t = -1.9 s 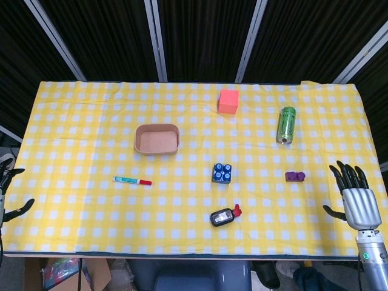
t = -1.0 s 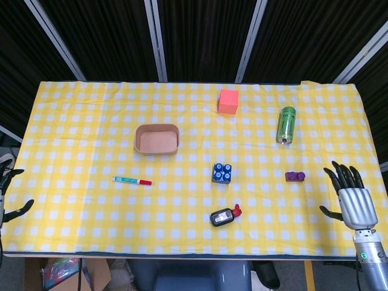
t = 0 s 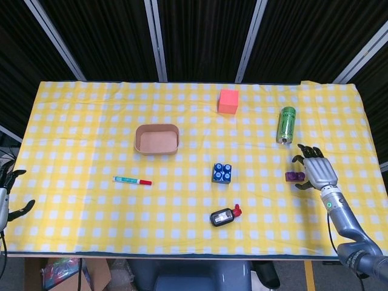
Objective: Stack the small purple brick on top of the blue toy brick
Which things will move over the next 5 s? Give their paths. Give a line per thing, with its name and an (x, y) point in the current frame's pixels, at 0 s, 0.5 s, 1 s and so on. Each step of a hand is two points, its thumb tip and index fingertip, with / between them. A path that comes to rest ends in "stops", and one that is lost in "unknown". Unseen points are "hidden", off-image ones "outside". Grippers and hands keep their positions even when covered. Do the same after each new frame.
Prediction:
right robot hand: (295, 185)/(293, 161) (294, 183)/(293, 165) (293, 181)/(292, 168) (296, 181)/(295, 170) stops

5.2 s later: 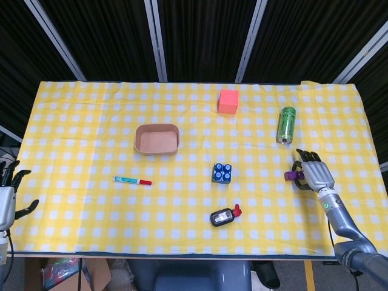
small purple brick: (294, 176) (269, 175) (250, 174) (234, 176) (230, 175) (223, 178) (219, 178) (214, 177) (212, 175) (214, 173) (218, 173)
left robot hand: (38, 200)/(31, 171) (38, 199)/(29, 170) (36, 198)/(28, 169) (31, 196)/(23, 167) (28, 196)/(19, 167) (28, 196)/(18, 167) (28, 196)/(17, 167) stops
right robot hand: (295, 179)/(293, 171) (270, 179)/(269, 170) (251, 179)/(248, 170) (235, 180)/(231, 171) (231, 180)/(227, 171) (224, 182)/(221, 173) (220, 183)/(217, 173) (215, 182)/(211, 172) (213, 179)/(210, 170) (215, 178)/(212, 169) (219, 178)/(216, 168)

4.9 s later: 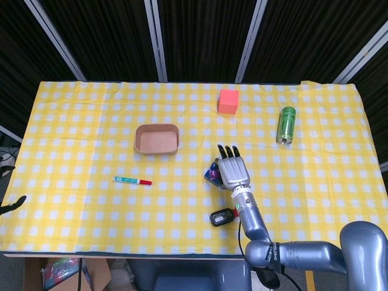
small purple brick: (219, 173) (215, 172) (213, 173) (216, 172) (224, 174) (221, 174) (218, 174) (219, 176) (219, 177) (229, 174) (229, 175)
right robot hand: (219, 178)/(217, 169) (216, 176)/(213, 167) (215, 178)/(212, 168) (218, 177)/(215, 167) (226, 179)/(224, 169) (222, 180)/(220, 169) (219, 179)/(218, 169) (219, 182)/(220, 170) (218, 183)/(220, 170) (229, 179)/(229, 169) (229, 180)/(229, 170)

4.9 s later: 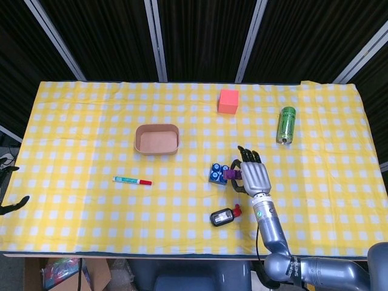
small purple brick: (233, 175) (216, 178) (213, 177) (217, 175) (223, 174) (226, 174) (225, 174) (224, 174) (224, 175) (224, 179) (223, 176)
right robot hand: (233, 179)/(233, 169) (216, 183)/(215, 172) (212, 182)/(212, 171) (217, 181)/(216, 170) (223, 179)/(222, 169) (226, 180)/(225, 169) (225, 180)/(224, 169) (225, 179)/(224, 169) (226, 180)/(224, 169) (226, 185)/(225, 173) (227, 184)/(220, 156)

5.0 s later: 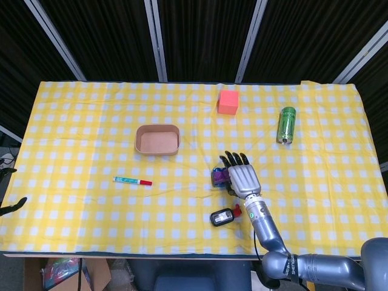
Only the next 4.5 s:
left robot hand: (27, 198)/(16, 170) (27, 198)/(16, 170) (28, 198)/(18, 170) (28, 198)/(19, 170) (28, 198)/(19, 170) (28, 198)/(18, 170) (28, 198)/(19, 170) (30, 198)/(21, 171) (40, 202)/(33, 174) (48, 206)/(43, 177)
right robot hand: (227, 184)/(220, 156) (232, 181)/(223, 156) (247, 181)/(238, 166) (242, 187)/(234, 175) (235, 188)/(228, 176) (232, 188)/(226, 177) (234, 187)/(228, 176) (250, 191)/(245, 164) (288, 198)/(289, 160) (316, 201)/(322, 165)

